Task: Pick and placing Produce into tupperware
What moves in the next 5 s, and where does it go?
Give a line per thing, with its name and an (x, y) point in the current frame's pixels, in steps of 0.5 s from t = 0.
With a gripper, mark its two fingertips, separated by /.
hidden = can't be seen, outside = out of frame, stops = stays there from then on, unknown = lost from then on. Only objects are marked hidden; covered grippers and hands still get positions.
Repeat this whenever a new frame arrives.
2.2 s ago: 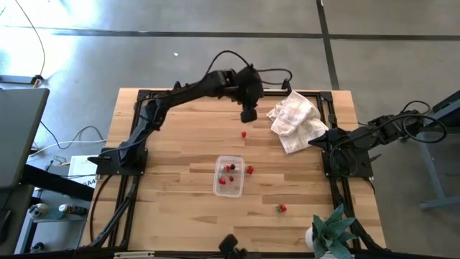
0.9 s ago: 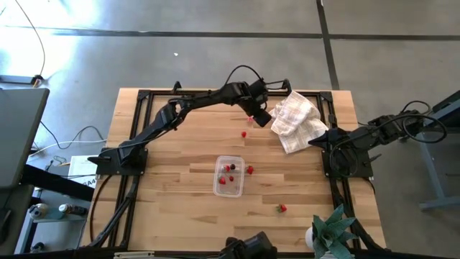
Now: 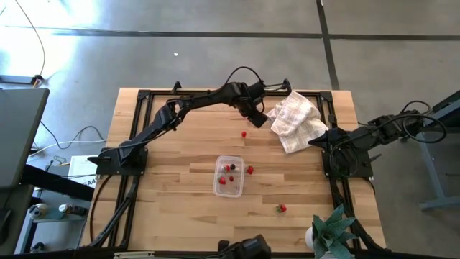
robot's left gripper: (253, 118)/(255, 119) (250, 115)/(252, 117) (250, 113)/(252, 114) (249, 114)/(250, 116) (249, 114)/(251, 116) (264, 119)/(264, 121) (241, 124)/(242, 127) (247, 123)/(247, 126) (247, 128)/(248, 130) (245, 125)/(246, 131) (244, 130)/(244, 137)

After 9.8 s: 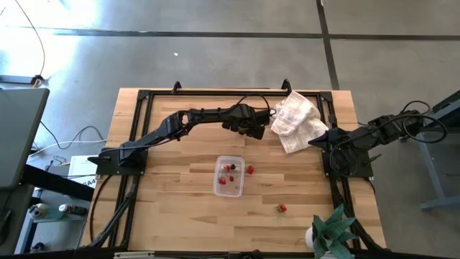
robot's left gripper: (239, 129)/(246, 132) (240, 129)/(246, 131) (240, 130)/(246, 132) (239, 131)/(244, 133) (241, 131)/(245, 132) (247, 129)/(251, 131) (254, 131)/(257, 135) (246, 160)/(246, 166) (242, 169)/(240, 174) (238, 174)/(235, 178) (232, 174)/(229, 178)

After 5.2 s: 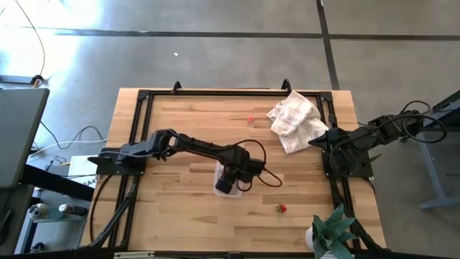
robot's left gripper: (232, 173)/(230, 177) (233, 171)/(231, 176) (236, 172)/(234, 176) (239, 171)/(236, 176) (239, 172)/(237, 176) (243, 172)/(240, 176) (241, 172)/(238, 176) (240, 173)/(238, 178) (240, 173)/(237, 178) (240, 171)/(237, 177) (236, 163)/(233, 168)

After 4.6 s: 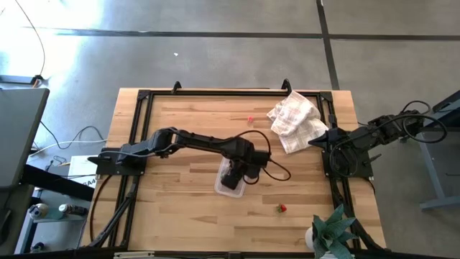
robot's left gripper: (240, 171)/(237, 176) (235, 160)/(232, 166) (233, 154)/(230, 159) (238, 149)/(236, 154) (243, 149)/(241, 154) (237, 154)/(234, 159) (231, 159)/(228, 164) (230, 161)/(227, 167) (236, 154)/(233, 160) (229, 137)/(226, 144) (203, 144)/(202, 152)

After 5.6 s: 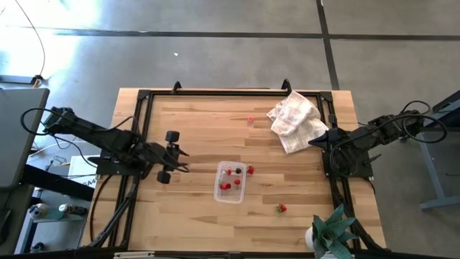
robot's right gripper: (307, 143)/(307, 143) (307, 143)/(307, 143) (307, 143)/(307, 143) (307, 143)/(307, 143) (305, 140)/(305, 140) (324, 103)/(324, 103) (294, 68)/(296, 67) (260, 67)/(262, 66) (253, 101)/(255, 100) (250, 110)/(256, 107) (245, 115)/(251, 112)

